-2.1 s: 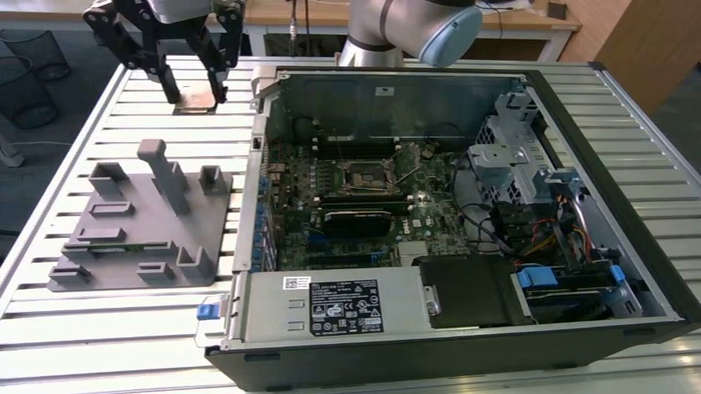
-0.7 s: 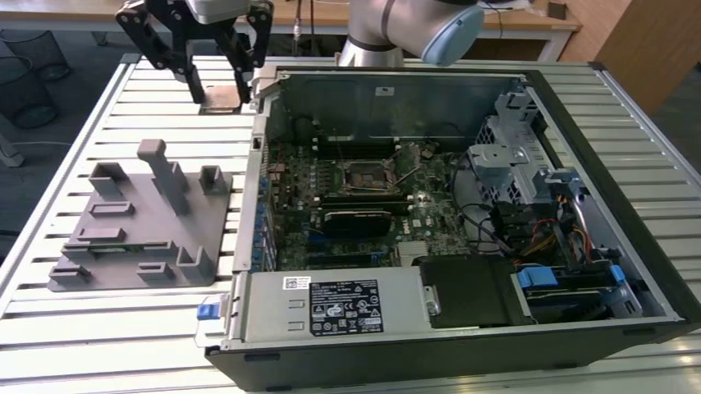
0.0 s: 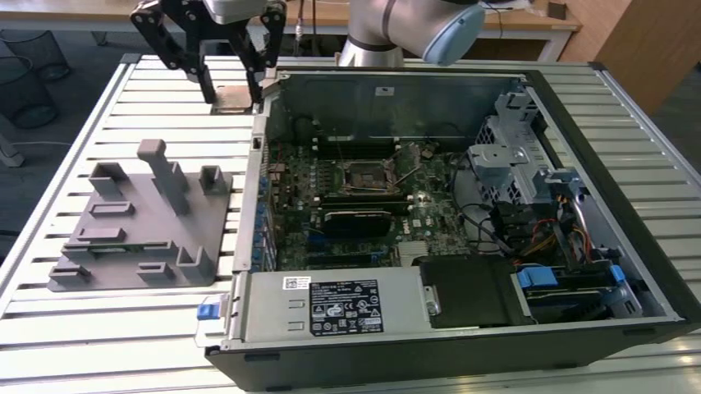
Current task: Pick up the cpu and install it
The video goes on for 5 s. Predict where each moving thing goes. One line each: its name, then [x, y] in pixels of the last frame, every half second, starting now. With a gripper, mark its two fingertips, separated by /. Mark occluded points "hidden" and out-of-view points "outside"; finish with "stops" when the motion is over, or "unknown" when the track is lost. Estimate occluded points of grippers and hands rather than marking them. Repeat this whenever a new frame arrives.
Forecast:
square silver CPU: [232, 100] [241, 100] [249, 100] [257, 100] [266, 100] [274, 100] [282, 100] [290, 100] [298, 100] [307, 100] [315, 100]
gripper: [258, 113]/[221, 114] [266, 113]/[229, 114] [274, 113]/[237, 114] [282, 113]/[245, 114] [289, 113]/[252, 114] [296, 113]/[259, 114] [303, 113]/[266, 114] [311, 112]/[274, 114] [320, 112]/[283, 113] [328, 112]/[292, 113] [336, 112]/[300, 113]

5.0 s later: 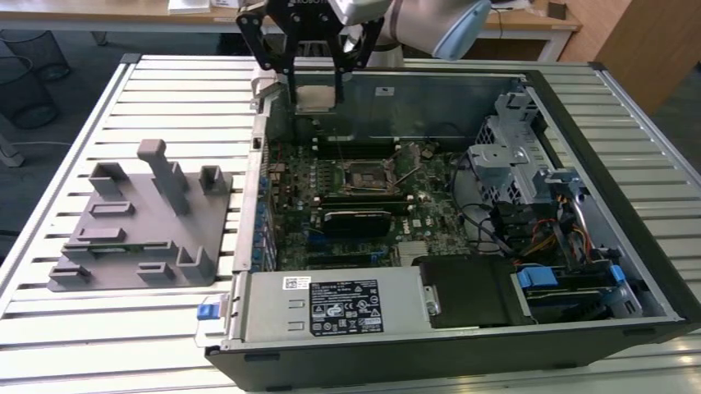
square silver CPU: [315, 100] [325, 100] [335, 100] [348, 100] [362, 100] [370, 100] [380, 100] [389, 100] [395, 101] stops
gripper: [336, 112]/[300, 113] [344, 112]/[308, 113] [354, 112]/[318, 113] [366, 112]/[330, 113] [377, 111]/[342, 113] [386, 111]/[350, 112] [393, 111]/[358, 112] [403, 111]/[368, 113] [409, 112]/[374, 113] stops

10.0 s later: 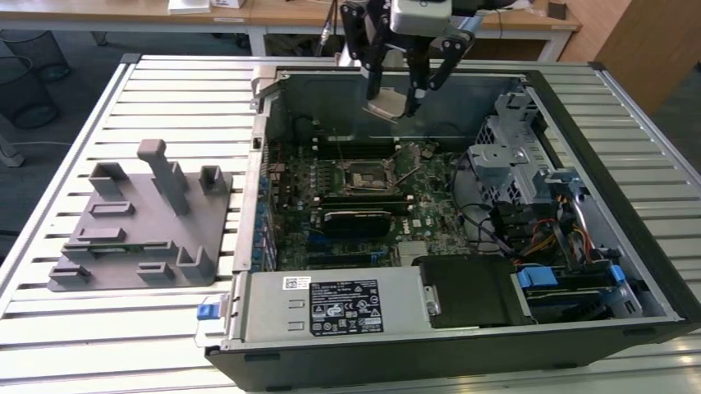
gripper: [404, 124]/[374, 110] [403, 125]/[374, 110] [401, 127]/[374, 110] [399, 128]/[374, 110] [397, 129]/[375, 110] [395, 131]/[375, 111] [393, 132]/[376, 111] [391, 133]/[376, 112] [392, 136]/[379, 114] [397, 137]/[384, 116] [399, 138]/[386, 117]

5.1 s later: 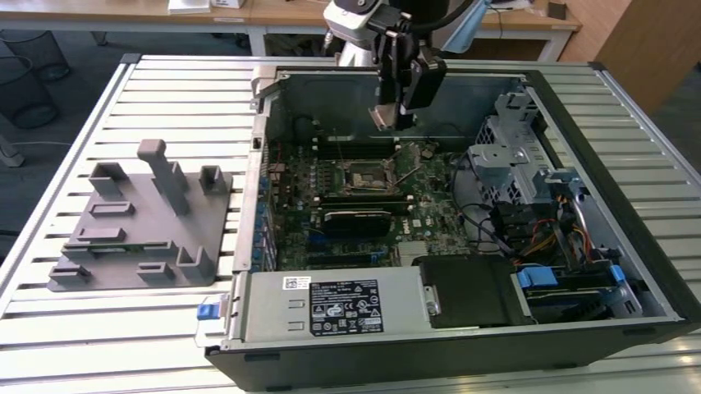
square silver CPU: [391, 114] [389, 118] [389, 120] [389, 120] [389, 121] [388, 122] [387, 124] [386, 127] stops
gripper: [398, 139]/[386, 118] [396, 143]/[385, 122] [395, 144]/[385, 123] [394, 144]/[386, 123] [394, 145]/[386, 123] [393, 146]/[386, 125] [392, 148]/[385, 127] stops

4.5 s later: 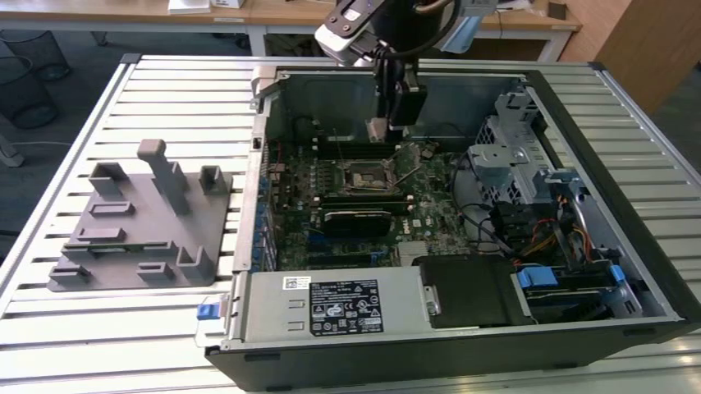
square silver CPU: [384, 128] [382, 129] [381, 131] [380, 132] [379, 135] [379, 137] [378, 139] [378, 141] stops
gripper: [390, 151]/[383, 130] [388, 151]/[381, 130] [386, 152]/[380, 131] [385, 154]/[379, 133] [384, 157]/[378, 136] [383, 160]/[377, 139] [383, 162]/[377, 141] stops

